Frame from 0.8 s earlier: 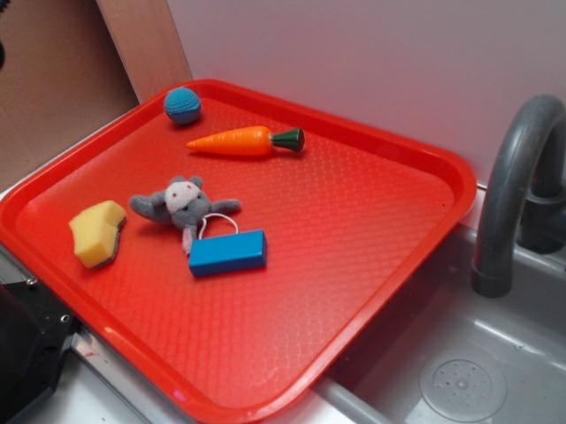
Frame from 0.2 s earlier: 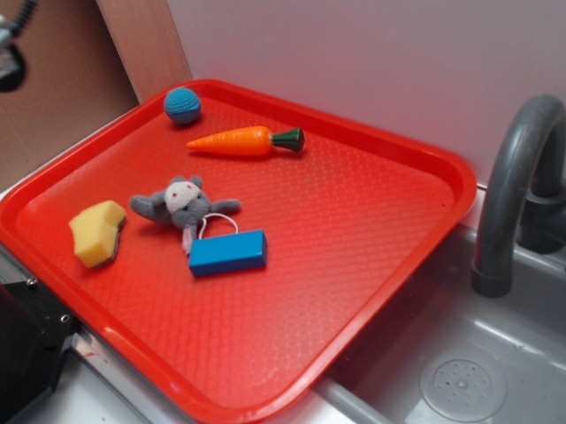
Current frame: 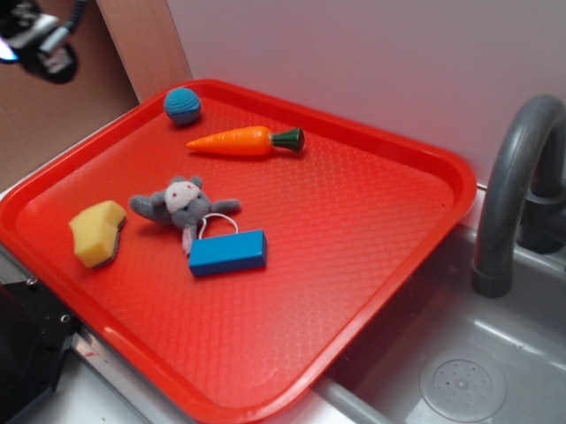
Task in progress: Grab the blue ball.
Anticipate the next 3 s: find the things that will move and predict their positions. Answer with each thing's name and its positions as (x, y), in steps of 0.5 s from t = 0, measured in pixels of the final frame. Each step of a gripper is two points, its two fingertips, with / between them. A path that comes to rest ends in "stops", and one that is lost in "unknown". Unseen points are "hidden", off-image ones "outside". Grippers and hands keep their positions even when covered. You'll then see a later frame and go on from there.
blue crocheted ball: (182, 106) (182, 106) (182, 106) (182, 106) (181, 105) (170, 110) (142, 105)
robot's right gripper: (18, 56)/(61, 69) (79, 61)/(127, 70) (128, 78)/(176, 87) (150, 94)/(197, 103) (160, 98)/(192, 104) (156, 110)/(180, 116) (133, 103)/(154, 113)

